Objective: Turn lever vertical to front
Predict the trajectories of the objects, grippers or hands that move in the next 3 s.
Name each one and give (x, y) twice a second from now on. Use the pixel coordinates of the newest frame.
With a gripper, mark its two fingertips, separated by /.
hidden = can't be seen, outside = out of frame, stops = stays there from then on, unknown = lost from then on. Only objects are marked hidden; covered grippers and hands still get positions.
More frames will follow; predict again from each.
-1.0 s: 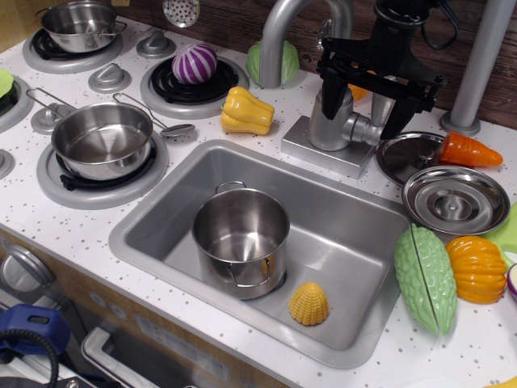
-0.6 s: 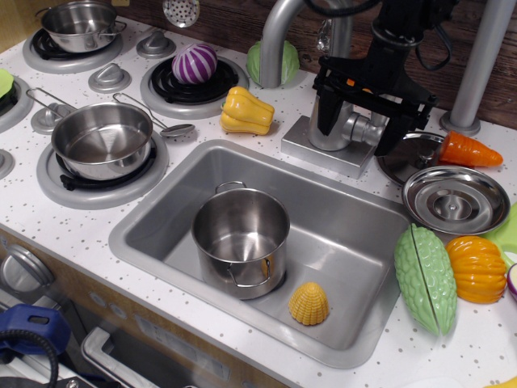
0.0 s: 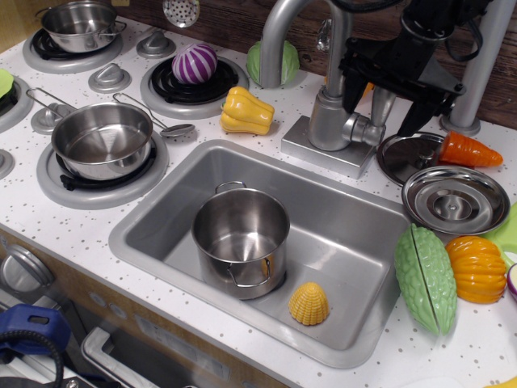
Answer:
silver faucet lever: (381, 109) (381, 109) (381, 109) (377, 116) (373, 124) (368, 140) (365, 152)
black robot gripper: (349, 112)/(402, 136) (362, 91)/(414, 114) (369, 91)/(399, 104) (363, 105)/(392, 116) (357, 120)/(385, 128) (349, 148)/(377, 155) (343, 173)/(380, 183)

